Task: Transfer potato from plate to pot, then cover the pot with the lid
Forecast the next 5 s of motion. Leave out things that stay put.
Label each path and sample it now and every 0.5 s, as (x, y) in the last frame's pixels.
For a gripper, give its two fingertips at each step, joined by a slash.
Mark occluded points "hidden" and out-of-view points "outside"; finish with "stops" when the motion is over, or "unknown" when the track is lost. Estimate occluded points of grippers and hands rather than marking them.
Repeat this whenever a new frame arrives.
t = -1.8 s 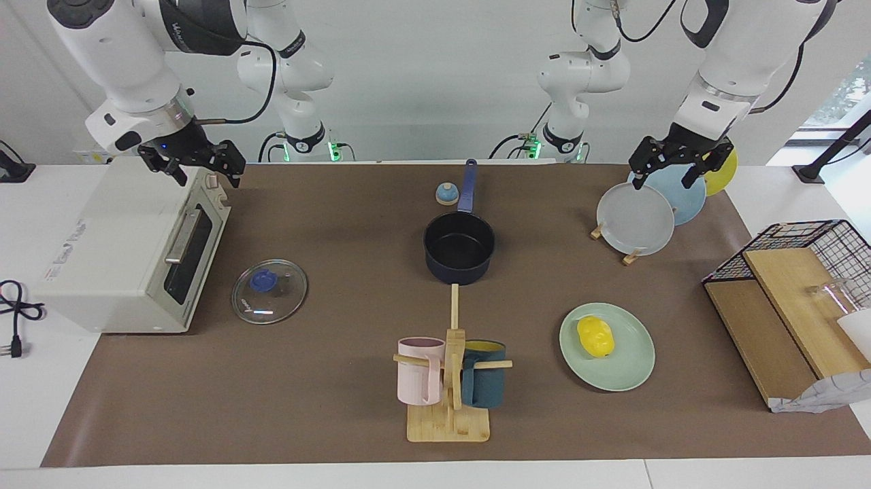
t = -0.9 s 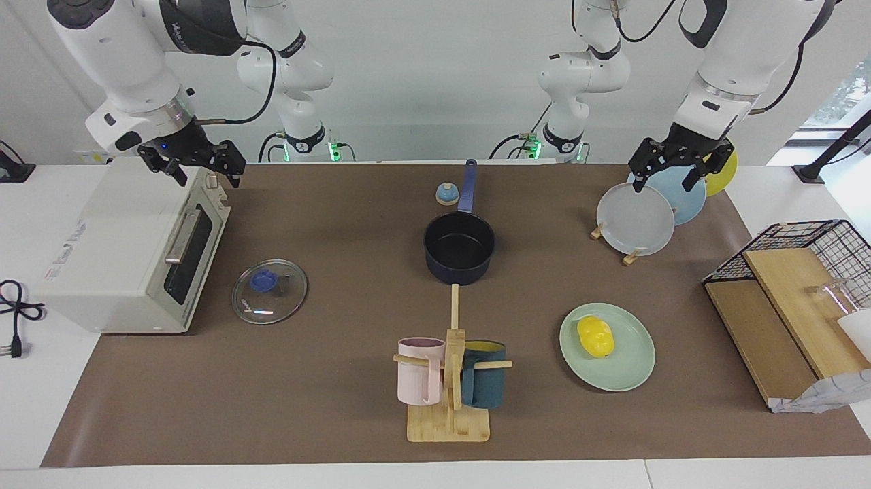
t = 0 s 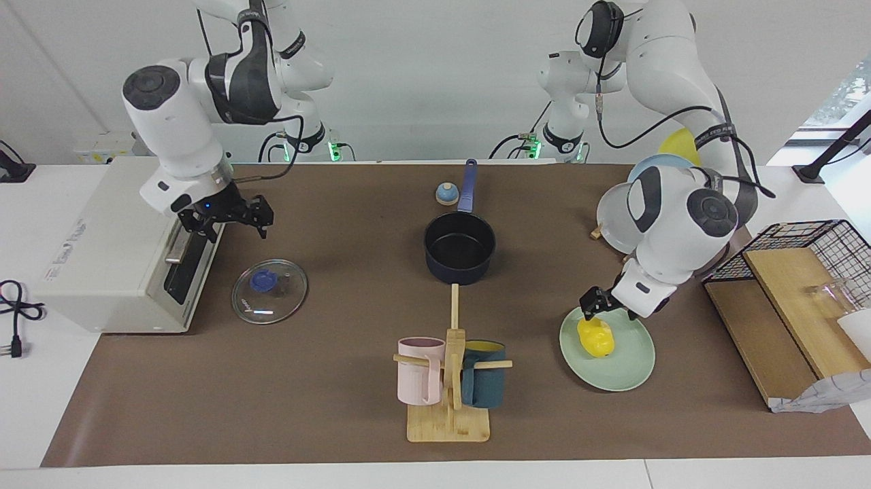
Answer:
yellow potato: (595, 336) (596, 338) (597, 340) (599, 339) (549, 248) (495, 233) (463, 230) (460, 236) (457, 242) stops
glass lid with blue knob: (269, 291) (269, 291) (269, 291) (269, 291) (269, 291) (269, 291) (269, 291) (270, 287) (269, 264) (263, 251) (248, 224)
robot's left gripper: (589, 326)/(629, 325) (585, 341)/(623, 335) (582, 344)/(617, 336) (589, 345)/(613, 339) (545, 257)/(574, 254) (457, 223)/(483, 223) (448, 235)/(472, 236) (445, 241)/(469, 241) (443, 246)/(466, 246) stops
robot's right gripper: (221, 252)/(266, 248) (241, 278)/(283, 272) (246, 282)/(286, 276) (241, 290)/(281, 283) (244, 289)/(281, 283) (247, 289)/(280, 284) (251, 289)/(278, 285) (253, 282)/(281, 277) (251, 263)/(280, 256) (236, 234)/(267, 228) (226, 219)/(258, 213)

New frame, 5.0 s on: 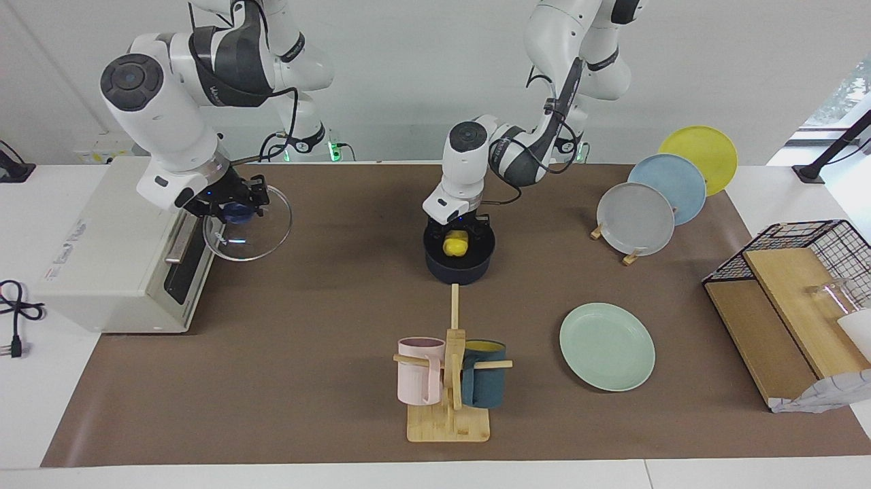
glass lid with blue knob: (248, 223) (258, 223) (328, 224) (388, 212) (431, 229) (464, 238) stops
robot's left gripper: (439, 245)/(469, 246) (462, 230)/(501, 229) (599, 198)/(645, 198) (647, 183)/(693, 183) (643, 166)/(691, 166) (638, 178)/(685, 178) stops
robot's right gripper: (226, 219)/(258, 213) (246, 222)/(279, 216) (307, 220)/(339, 215) (382, 207)/(411, 202) (421, 223)/(449, 218) (452, 233)/(478, 229) (452, 237)/(477, 233) (451, 236)/(476, 233) (449, 235)/(475, 232) stops

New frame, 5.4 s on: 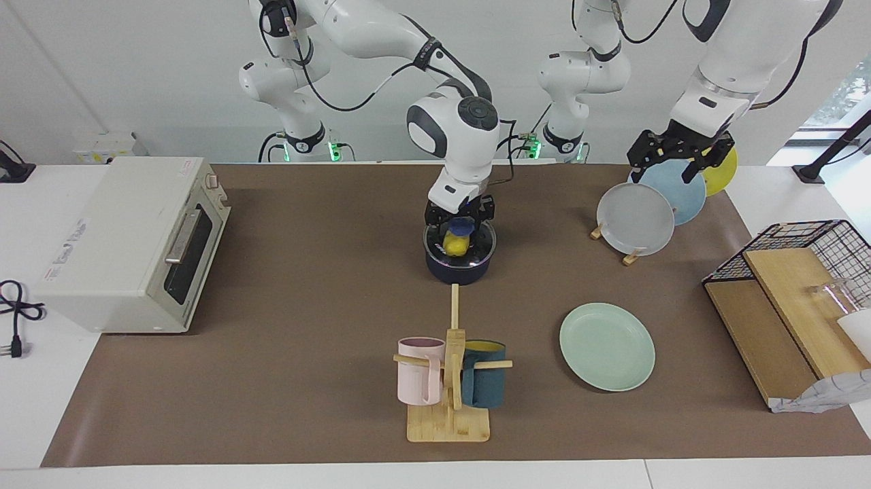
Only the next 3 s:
robot's right gripper: (439, 233)/(475, 230) (421, 224)/(463, 222) (329, 227)/(375, 230) (225, 184)/(275, 188) (198, 186)/(247, 191) (184, 186)/(233, 193) (185, 185)/(233, 191)

